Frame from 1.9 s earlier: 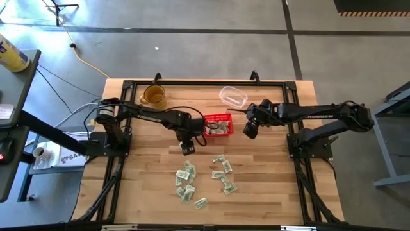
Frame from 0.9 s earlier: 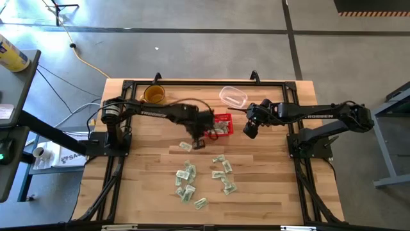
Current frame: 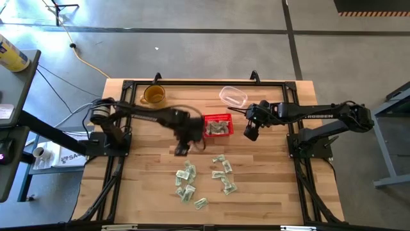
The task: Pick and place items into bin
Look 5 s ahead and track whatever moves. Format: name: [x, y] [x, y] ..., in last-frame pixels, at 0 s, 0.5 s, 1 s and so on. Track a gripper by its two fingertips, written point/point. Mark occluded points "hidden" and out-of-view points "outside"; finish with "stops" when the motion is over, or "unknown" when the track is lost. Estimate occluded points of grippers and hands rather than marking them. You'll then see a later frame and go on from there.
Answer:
small pale green packet: [227, 166] [227, 166] [227, 166] [227, 166] [227, 166] [227, 166] hidden hidden hidden hidden [222, 125]
robot's left gripper: [189, 141]/[188, 150] [187, 148]/[185, 155] [191, 135]/[191, 136] [215, 122]/[214, 123] [200, 122]/[200, 131] [179, 131]/[179, 138] [172, 128]/[172, 135] [170, 127]/[171, 134] [171, 125]/[172, 132] [168, 134]/[170, 139] [175, 149]/[172, 155]
robot's right gripper: [245, 127]/[251, 117] [245, 128]/[250, 118] [245, 127]/[251, 117] [246, 126]/[252, 116] [243, 137]/[247, 127] [232, 165]/[240, 159] [225, 169]/[235, 163] [229, 167]/[231, 166] [240, 138]/[240, 138] [219, 124]/[222, 122] [218, 151]/[223, 139]

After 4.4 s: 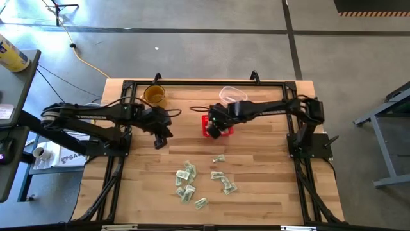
small pale green packet: [188, 166] [188, 166] [188, 166] [188, 166] [188, 166] hidden [210, 137] [216, 126] stops
robot's left gripper: [169, 131]/[171, 137] [171, 144]/[169, 151] [185, 161]/[180, 166] [189, 160]/[184, 166] [190, 160]/[187, 165] [193, 151]/[193, 152] [213, 125]/[212, 126] [209, 117]/[208, 127] [189, 133]/[188, 141] [173, 149]/[174, 155] [168, 148]/[169, 154]
robot's right gripper: [218, 125]/[219, 123] [217, 143]/[222, 132] [225, 166]/[233, 156] [232, 167]/[242, 153] [233, 165]/[243, 151] [234, 165]/[244, 151] [247, 164]/[257, 153] [245, 180]/[253, 167] [240, 194]/[242, 179] [231, 193]/[231, 179] [232, 196]/[233, 184]

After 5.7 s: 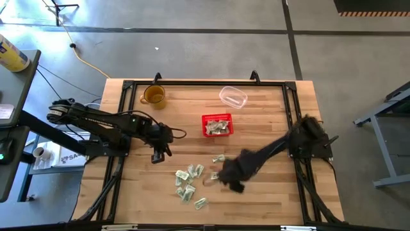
small pale green packet: [190, 178] [190, 178] [190, 178] [190, 178] [190, 178] [190, 178] hidden hidden hidden [187, 165] [188, 163]
robot's left gripper: [168, 146]/[168, 152] [167, 145]/[168, 151] [165, 153]/[165, 160] [178, 165]/[176, 172] [184, 169]/[181, 181] [185, 171]/[183, 181] [184, 171]/[184, 172] [182, 167]/[182, 168] [179, 157]/[177, 169] [172, 159]/[170, 168] [176, 158]/[176, 159]
robot's right gripper: [241, 173]/[241, 172] [226, 130]/[226, 129] [220, 136]/[225, 127] [237, 162]/[240, 147] [241, 166]/[245, 151] [247, 166]/[250, 151] [244, 166]/[247, 152] [241, 162]/[246, 148] stops

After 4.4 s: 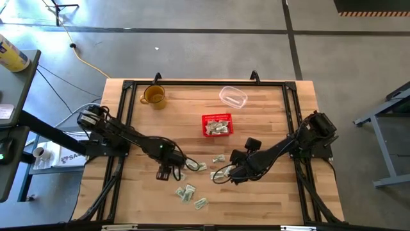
small pale green packet: [228, 171] [228, 171] [228, 171] [228, 171] [228, 171] [228, 171] [227, 171] hidden hidden [221, 122] [221, 122]
small pale green packet: [187, 166] [188, 165] hidden hidden [217, 124] stops
robot's left gripper: [172, 159]/[169, 169] [177, 160]/[177, 161] [187, 144]/[187, 144] [211, 120]/[212, 124] [184, 138]/[182, 148] [167, 151]/[168, 158] [165, 150]/[167, 156] [166, 148]/[168, 155] [168, 153]/[169, 160] [180, 158]/[178, 166] [183, 154]/[179, 165]
robot's right gripper: [240, 162]/[245, 148] [240, 162]/[245, 149] [242, 163]/[248, 149] [247, 169]/[253, 156] [239, 184]/[236, 169] [234, 175]/[229, 161] [230, 172]/[228, 164] [227, 147]/[227, 146] [219, 121]/[222, 116] [228, 147]/[229, 131] [231, 154]/[234, 138]

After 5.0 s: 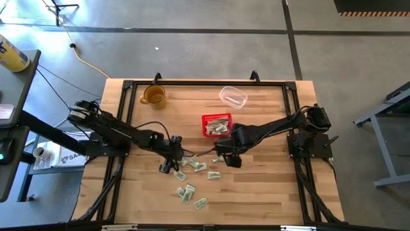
small pale green packet: [218, 158] [218, 158] [218, 158] [218, 158] [218, 158] [218, 158] hidden hidden [217, 124] stops
small pale green packet: [182, 160] [193, 142] [213, 126] stops
small pale green packet: [180, 175] [180, 175] [180, 175] [180, 175] [180, 175] [180, 175] [180, 175] [180, 175] [180, 175] [185, 168] [192, 158]
robot's left gripper: [183, 154]/[179, 165] [192, 140]/[191, 142] [212, 120]/[212, 126] [189, 129]/[190, 140] [168, 139]/[171, 146] [165, 143]/[167, 150] [166, 146]/[168, 154] [173, 161]/[173, 169] [179, 168]/[177, 176] [184, 168]/[180, 176] [188, 154]/[188, 155]
robot's right gripper: [231, 154]/[234, 138] [244, 163]/[249, 147] [237, 166]/[241, 150] [229, 160]/[229, 143] [226, 166]/[223, 150] [220, 164]/[219, 152] [221, 155]/[221, 154] [218, 128]/[219, 123] [229, 140]/[231, 124] [241, 153]/[243, 137] [244, 146]/[251, 133]

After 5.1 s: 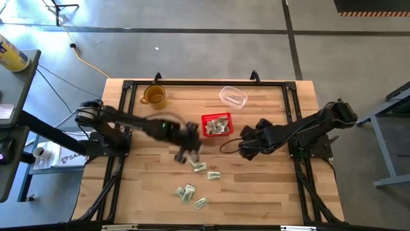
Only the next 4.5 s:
small pale green packet: [214, 175] [214, 175] hidden hidden hidden hidden [221, 123] stops
small pale green packet: [193, 156] [210, 129] stops
small pale green packet: [193, 162] [193, 161] [193, 161] [193, 161] [194, 161] [194, 161] [194, 162] [207, 137] [211, 126] [212, 126]
robot's left gripper: [196, 146]/[196, 147] [211, 121]/[210, 127] [187, 134]/[186, 142] [184, 143]/[183, 149] [193, 145]/[191, 152] [196, 151]/[191, 163] [194, 157]/[192, 162] [211, 125]/[211, 126] [192, 131]/[191, 141] [166, 143]/[166, 152]
robot's right gripper: [245, 143]/[253, 130] [234, 154]/[239, 140] [218, 178]/[217, 162] [217, 182]/[219, 169] [224, 152]/[224, 151] [225, 127]/[228, 120] [235, 148]/[238, 134] [239, 156]/[245, 142] [222, 165]/[222, 150] [204, 174]/[200, 161]

